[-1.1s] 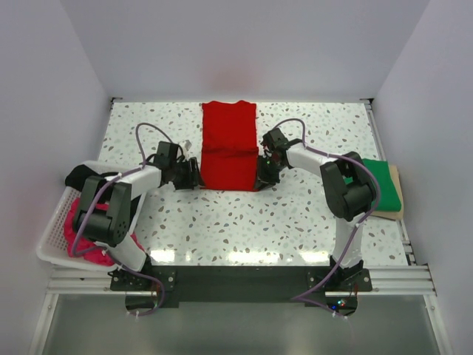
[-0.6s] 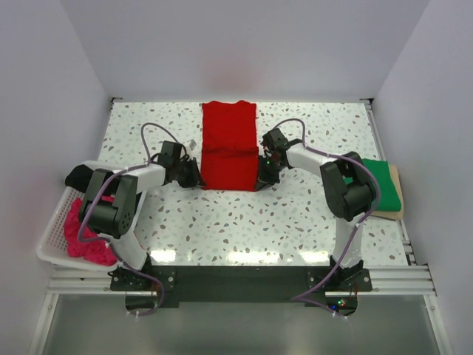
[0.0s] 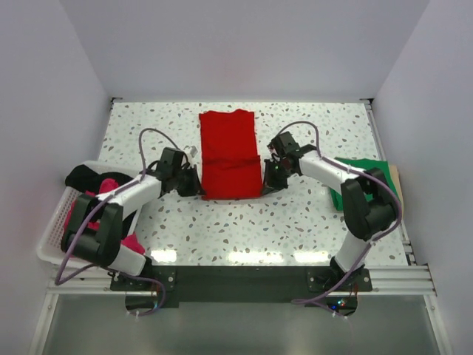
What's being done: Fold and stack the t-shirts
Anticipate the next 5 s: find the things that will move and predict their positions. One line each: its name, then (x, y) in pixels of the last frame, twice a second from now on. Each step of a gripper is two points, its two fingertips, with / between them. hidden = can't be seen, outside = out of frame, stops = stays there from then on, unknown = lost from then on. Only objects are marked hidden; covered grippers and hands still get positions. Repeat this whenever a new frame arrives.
red t-shirt: (230, 156) (234, 176) (236, 179) (236, 177) (235, 172) (237, 164) (239, 158) (239, 158) (239, 158) (244, 159) (249, 160)
robot's left gripper: (204, 194)/(204, 194) (202, 205)/(202, 205) (203, 197)/(203, 197) (204, 178)/(204, 178) (204, 158)/(204, 158) (209, 147)/(209, 147) (209, 128)/(222, 123) (207, 139)/(219, 136) (210, 153)/(216, 152) (212, 158)/(213, 157) (213, 159)/(217, 158)
robot's right gripper: (262, 193)/(262, 193) (270, 209)/(271, 209) (276, 196)/(276, 196) (272, 174)/(272, 174) (267, 155)/(267, 155) (268, 147)/(268, 147) (265, 139)/(281, 143) (263, 156)/(280, 162) (257, 161)/(272, 170) (255, 157)/(267, 165) (256, 161)/(257, 162)

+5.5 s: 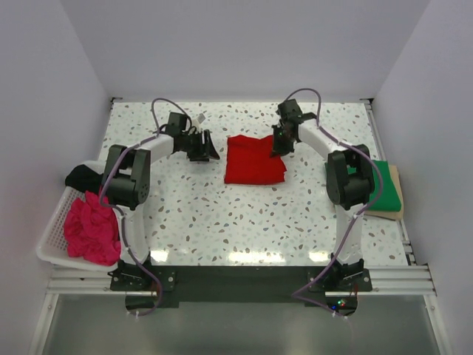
red t-shirt: (254, 160) (271, 169) (286, 177) (319, 181) (339, 177) (351, 175) (356, 178) (360, 181) stops
robot's left gripper: (209, 160)/(219, 157) (207, 163)/(217, 161) (207, 166)/(217, 163) (208, 166)/(217, 164) (208, 167)/(217, 165) (208, 168)/(217, 166) (208, 168)/(217, 166) (207, 167)/(216, 164) (204, 161)/(214, 159) (193, 152)/(207, 151) (172, 167)/(187, 164)
robot's right gripper: (273, 157)/(273, 157) (287, 173)/(288, 173) (303, 164)/(304, 163) (329, 161)/(330, 160) (344, 153)/(345, 153) (362, 158)/(363, 158) (373, 159)/(374, 159) (377, 165)/(397, 159) (362, 150)/(393, 151) (302, 165)/(326, 167) (293, 172)/(316, 172)

